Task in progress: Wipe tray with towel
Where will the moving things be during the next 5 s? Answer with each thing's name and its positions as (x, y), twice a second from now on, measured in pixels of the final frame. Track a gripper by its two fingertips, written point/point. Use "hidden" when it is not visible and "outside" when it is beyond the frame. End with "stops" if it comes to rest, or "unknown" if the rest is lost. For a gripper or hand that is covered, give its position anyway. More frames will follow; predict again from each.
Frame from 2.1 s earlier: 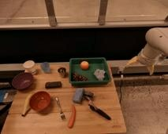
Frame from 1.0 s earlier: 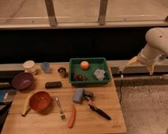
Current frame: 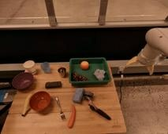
robot's right gripper: (128, 67)/(148, 73) (118, 63)/(137, 67) (103, 64)/(121, 64) (100, 66)/(117, 65) (89, 72)/(105, 68) (81, 77)/(96, 70) (83, 75)/(96, 69) (82, 78)/(95, 71) (83, 77)/(96, 70) (87, 76)/(100, 71) (87, 77)/(100, 71)

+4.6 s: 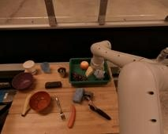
light blue towel: (99, 74) (99, 74) (99, 74) (99, 74) (100, 74) (99, 74) (100, 75) (102, 76) (99, 73) (92, 72) (94, 76)
robot's right gripper: (87, 76)/(100, 71) (87, 77)/(100, 72) (88, 79)/(101, 73) (91, 77)/(103, 72) (92, 78)/(104, 74) (94, 77)/(99, 75) (95, 76)/(96, 76) (100, 75)/(101, 75) (95, 71)/(96, 71) (88, 70)/(89, 69) (93, 75)/(94, 75)

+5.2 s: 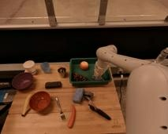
light blue towel: (97, 77) (100, 74) (96, 72) (94, 76) (96, 77) (100, 76) (94, 73) (88, 73) (90, 74) (94, 74) (99, 75)
robot's right gripper: (97, 76)/(98, 76) (97, 72)/(98, 72) (93, 71)/(94, 71) (90, 76)/(91, 76) (95, 77)/(96, 76) (99, 74)/(100, 74) (93, 70)/(94, 70) (86, 69)/(87, 69) (91, 74)/(92, 73) (96, 75)/(97, 74) (98, 71)/(100, 71)

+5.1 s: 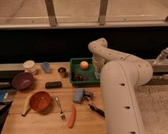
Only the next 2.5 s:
light blue towel: (99, 74) (96, 73) (91, 73) (93, 73) (95, 72) (96, 71)
robot's right gripper: (98, 71)/(99, 70) (94, 69)/(95, 68) (90, 70)/(92, 69) (97, 74)/(98, 73) (100, 70)/(101, 70) (94, 68)/(95, 68)

